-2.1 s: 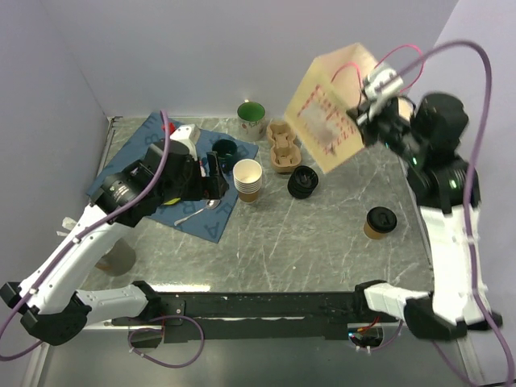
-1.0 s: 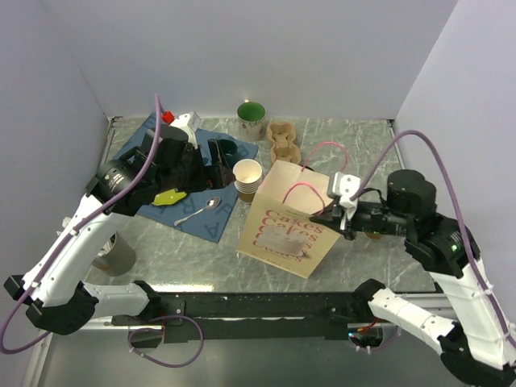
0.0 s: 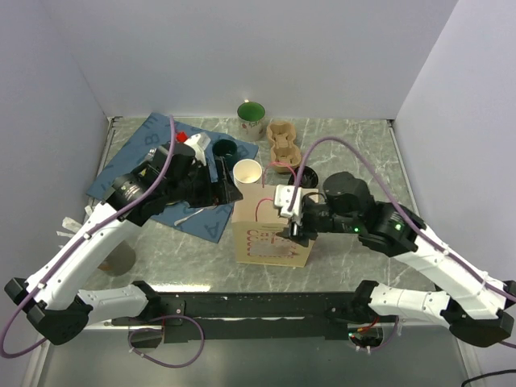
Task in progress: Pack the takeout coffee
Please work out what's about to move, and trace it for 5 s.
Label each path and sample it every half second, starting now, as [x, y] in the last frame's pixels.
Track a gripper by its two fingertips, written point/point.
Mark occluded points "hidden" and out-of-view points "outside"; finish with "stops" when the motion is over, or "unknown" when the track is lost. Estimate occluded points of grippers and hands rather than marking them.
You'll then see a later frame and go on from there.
paper bag with pink handles: [273, 225] [275, 225] [271, 224] [267, 225] [264, 229] stops
robot's left gripper: [216, 199]/[241, 196] [227, 201]/[240, 200] [234, 199]/[234, 199] [225, 202]/[226, 202] [211, 201]/[235, 198] [199, 190]/[230, 183] [196, 187]/[227, 180] stops
robot's right gripper: [276, 233]/[279, 212] [280, 173]/[295, 158] [298, 133]/[316, 131] [294, 131]/[310, 131] [292, 131]/[306, 130] [278, 138]/[289, 138] [277, 140]/[289, 139] [277, 144]/[289, 143] [278, 141]/[288, 140] stops

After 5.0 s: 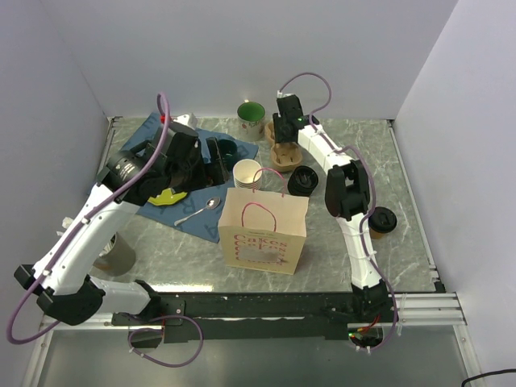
robot's right gripper: [279, 140]/[287, 139] [280, 128]/[288, 128] [281, 130]/[290, 129] [280, 129]/[291, 128] [278, 138]/[290, 138] stops

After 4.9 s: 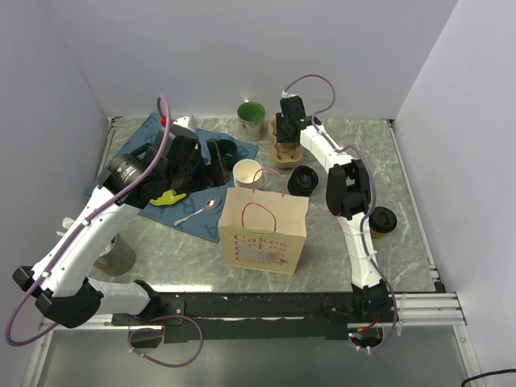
robot's right gripper: [281, 140]/[289, 139] [281, 139]/[289, 138] [280, 134]/[289, 133] [282, 133]/[290, 132] [279, 129]/[287, 127] [278, 120]/[286, 119] [275, 135]/[288, 133] [273, 140]/[285, 134] [272, 137]/[284, 132] [274, 139]/[285, 134] [273, 143]/[285, 138]

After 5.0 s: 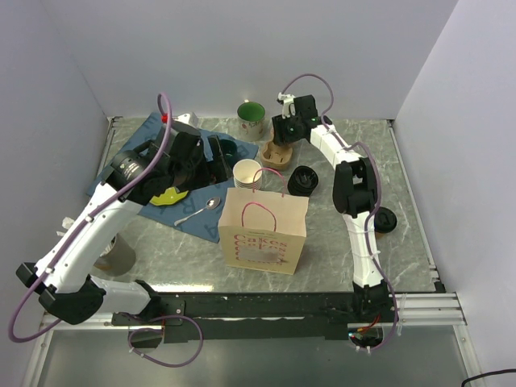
brown pulp cup carrier: [284, 143] [284, 142] [285, 134] [288, 125] [297, 96] [307, 111] [291, 146] [285, 161] [286, 169] [288, 185] [286, 185]
robot's left gripper: [201, 182]/[231, 174] [199, 185]/[228, 176] [200, 185]/[229, 175] [200, 184]/[230, 175] [191, 186]/[221, 179] [200, 203]/[226, 201] [205, 206]/[228, 204] [218, 203]/[224, 203] [231, 192]/[234, 192] [236, 181]/[249, 185] [227, 174]/[245, 178]
robot's right gripper: [274, 142]/[284, 138] [276, 140]/[285, 137] [281, 131]/[291, 128] [283, 125]/[293, 122] [295, 85]/[307, 80] [302, 115]/[313, 105] [285, 149]/[292, 135] [279, 163]/[286, 147] [282, 177]/[287, 161] [285, 193]/[288, 176] [281, 193]/[284, 176]

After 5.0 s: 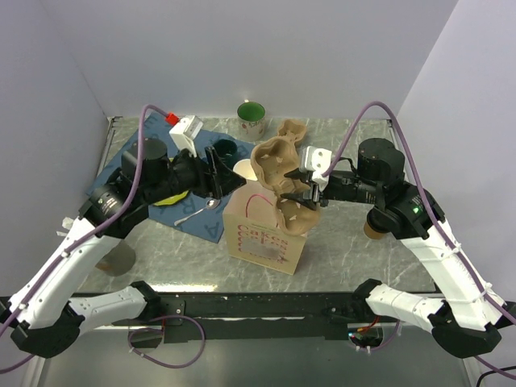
paper bag with pink handles: [264, 227] [264, 227] [264, 229] [260, 240] [260, 245] [268, 234] [271, 236] [271, 236] [273, 233] [278, 223] [280, 218]
brown pulp cup carrier: [285, 185] [285, 185] [284, 185] [281, 188] [290, 191] [312, 177] [318, 176] [325, 181] [329, 184] [333, 181] [336, 173]
robot's left gripper: [228, 175]/[245, 179] [246, 189]/[257, 197] [261, 204]/[263, 207] [246, 218]/[246, 219] [258, 206]/[258, 206] [259, 184]/[266, 208] [254, 148]/[267, 178] [278, 174]/[281, 197] [285, 192]/[285, 197] [286, 178]/[286, 178] [269, 176]/[285, 183]
robot's right gripper: [281, 193]/[284, 176] [281, 193]/[284, 176] [282, 192]/[284, 175] [276, 196]/[277, 178] [286, 203]/[289, 186] [305, 180]/[314, 164] [310, 181]/[320, 166] [320, 186]/[330, 172] [322, 188]/[333, 174] [324, 187]/[335, 173] [332, 169]/[344, 159]

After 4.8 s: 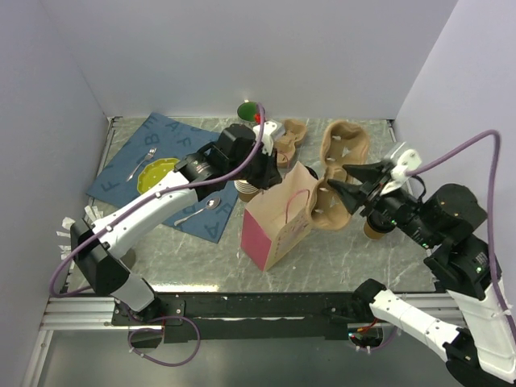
brown pulp cup carrier: [338, 175] [332, 168] [303, 149] [294, 158] [292, 177] [284, 190] [287, 188] [293, 172] stops
robot's left gripper: [279, 179]/[281, 180] [254, 168]/[278, 174] [234, 174]/[258, 180] [238, 167]/[257, 172] [253, 172]/[254, 172] [257, 175]/[257, 175] [257, 177]/[257, 177] [259, 179]/[259, 179] stops
robot's right gripper: [331, 177]/[343, 165] [324, 162]/[336, 157] [304, 141]/[316, 142] [294, 151]/[306, 154] [293, 169]/[304, 172] [282, 184]/[293, 187] [288, 181]/[299, 185] [296, 162]/[306, 168] [301, 158]/[311, 164] [298, 166]/[310, 171] [299, 163]/[310, 168]

